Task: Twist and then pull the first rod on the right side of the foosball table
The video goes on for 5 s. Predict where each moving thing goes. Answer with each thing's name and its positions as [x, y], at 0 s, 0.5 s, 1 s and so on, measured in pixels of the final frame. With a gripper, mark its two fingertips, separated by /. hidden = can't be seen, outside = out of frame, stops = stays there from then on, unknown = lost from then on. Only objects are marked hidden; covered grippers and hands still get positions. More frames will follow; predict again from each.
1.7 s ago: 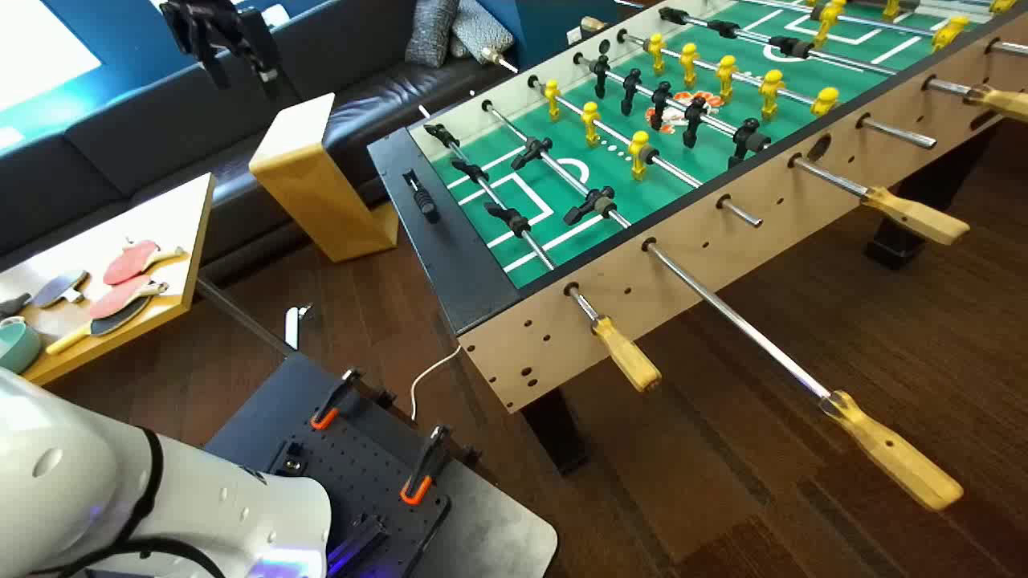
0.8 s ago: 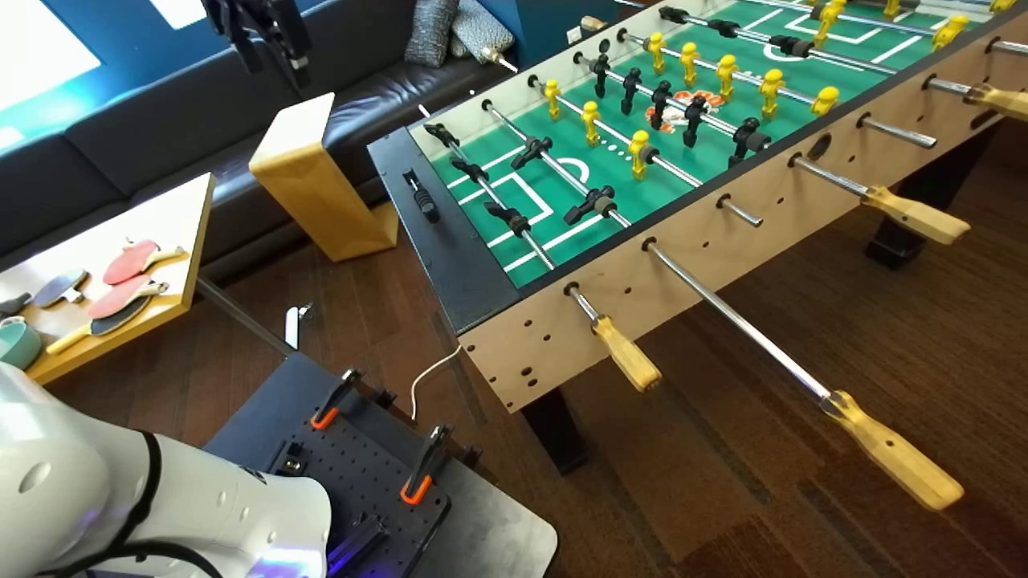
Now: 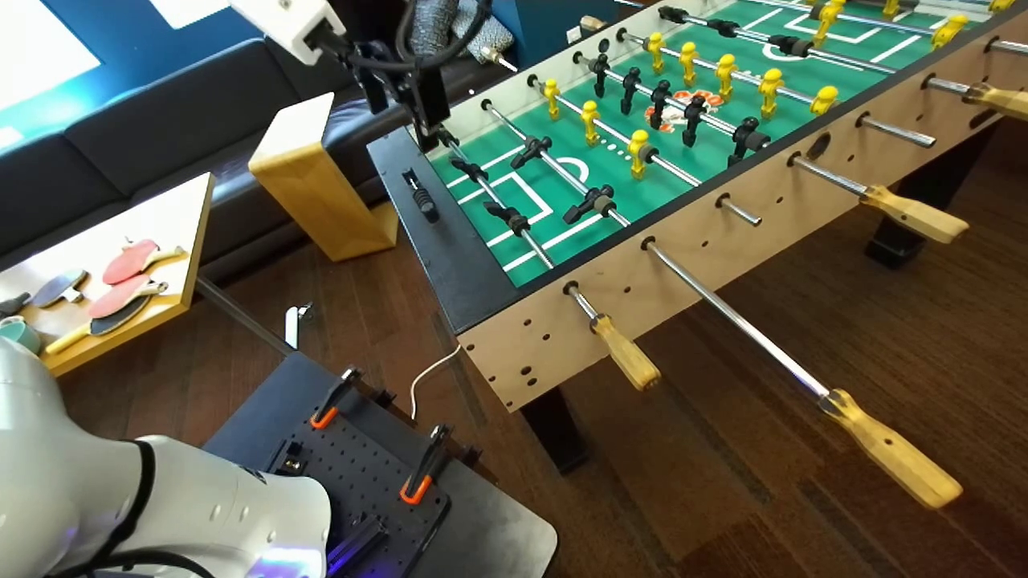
gripper: [431, 145]/[383, 111] [430, 165]/[385, 126] [478, 163]/[430, 117] [590, 239]/[537, 174] [607, 266]/[557, 197] [612, 315]/[586, 235] [588, 378]/[590, 292] [584, 384]/[592, 298] [586, 386]/[619, 307] [585, 395]/[631, 324] [572, 382]/[629, 324]

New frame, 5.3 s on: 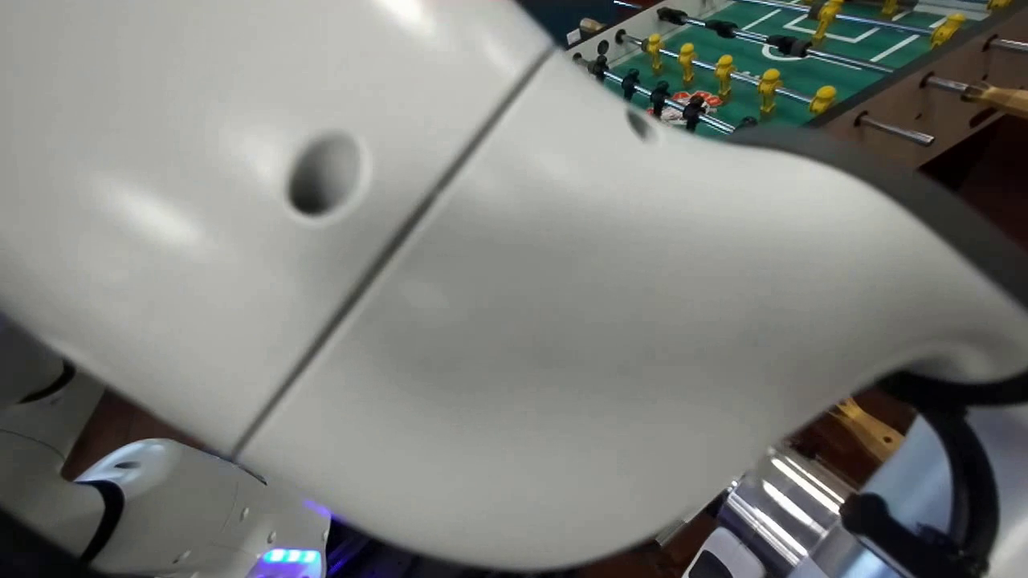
gripper: [570, 380]/[633, 333] [567, 392]/[632, 358] [582, 376]/[646, 353] [604, 369]/[652, 370] [608, 373]/[652, 379] [647, 372]/[667, 400] [662, 377]/[660, 413] [659, 378]/[657, 413] [649, 370]/[647, 404] [649, 356]/[648, 389] [642, 351]/[643, 385]

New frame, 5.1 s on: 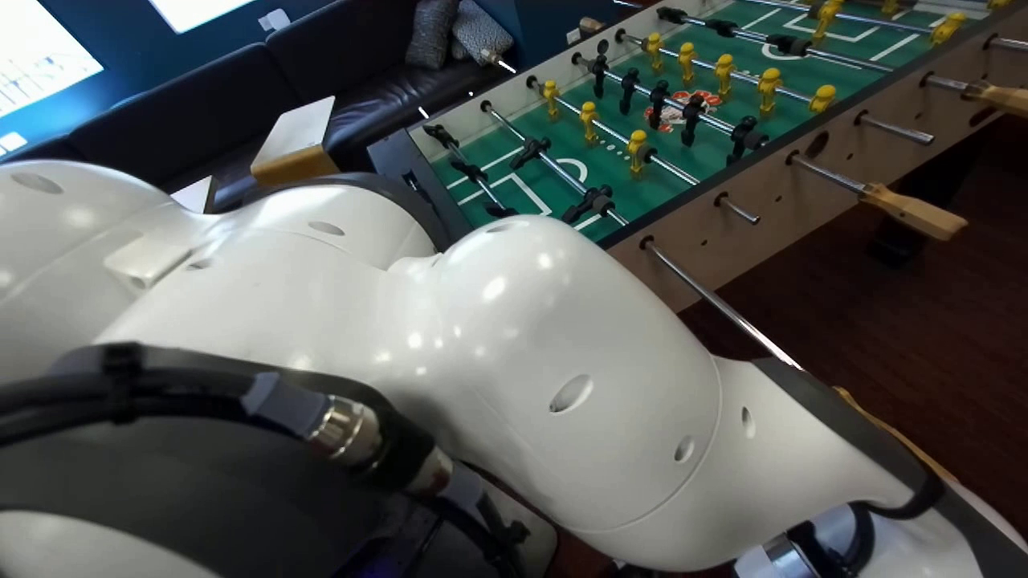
gripper: [640, 348]/[641, 382] [632, 343]/[632, 372] [628, 356]/[629, 369] [626, 359]/[632, 369] [626, 368]/[640, 372] [626, 370]/[642, 372] [624, 373]/[644, 367] [623, 374]/[645, 366] stops

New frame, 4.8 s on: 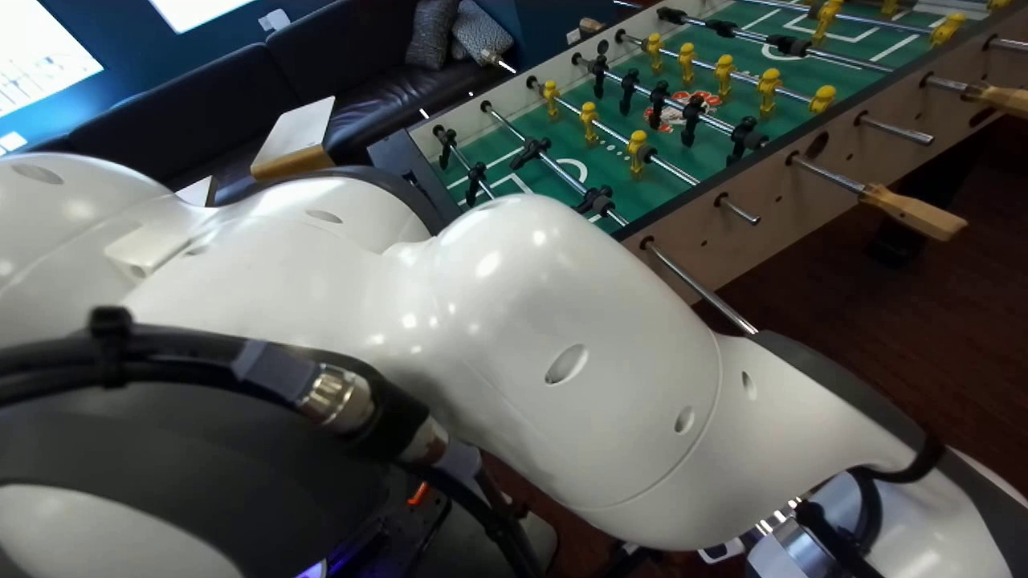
gripper: [626, 380]/[648, 363] [630, 382]/[648, 362] [631, 382]/[648, 362] [634, 382]/[647, 361] [637, 380]/[644, 360] [637, 380]/[644, 361] [641, 378]/[640, 361] [653, 383]/[640, 365] [710, 423]/[666, 388] [709, 428]/[659, 379] [686, 416]/[640, 350]

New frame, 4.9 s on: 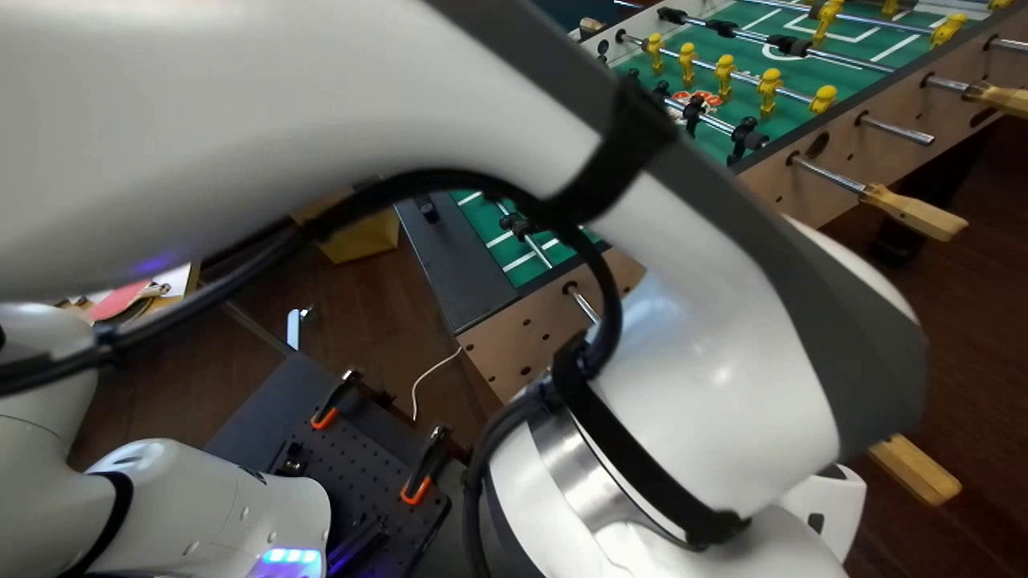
gripper: [691, 420]/[643, 355] [662, 398]/[620, 328] [646, 408]/[617, 335] [610, 441]/[599, 362] [596, 433]/[587, 354] [570, 420]/[590, 349] [566, 401]/[600, 338] [570, 399]/[605, 336] [585, 383]/[624, 327] [595, 378]/[635, 327] [599, 379]/[637, 330]

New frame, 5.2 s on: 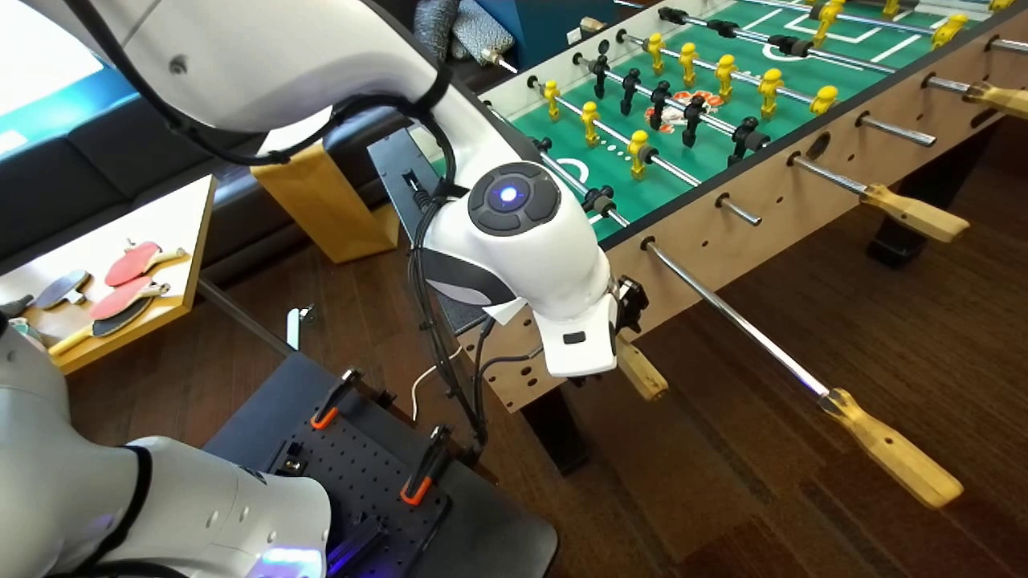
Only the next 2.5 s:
foosball rod with black players and wooden handle: [545, 255] [545, 256] [549, 261] [569, 286] [594, 315] [594, 315]
gripper: [599, 376]/[634, 331] [612, 359]/[628, 339] [615, 362]/[631, 344] [644, 399]/[662, 382] [676, 439]/[695, 422] [668, 447]/[710, 399]

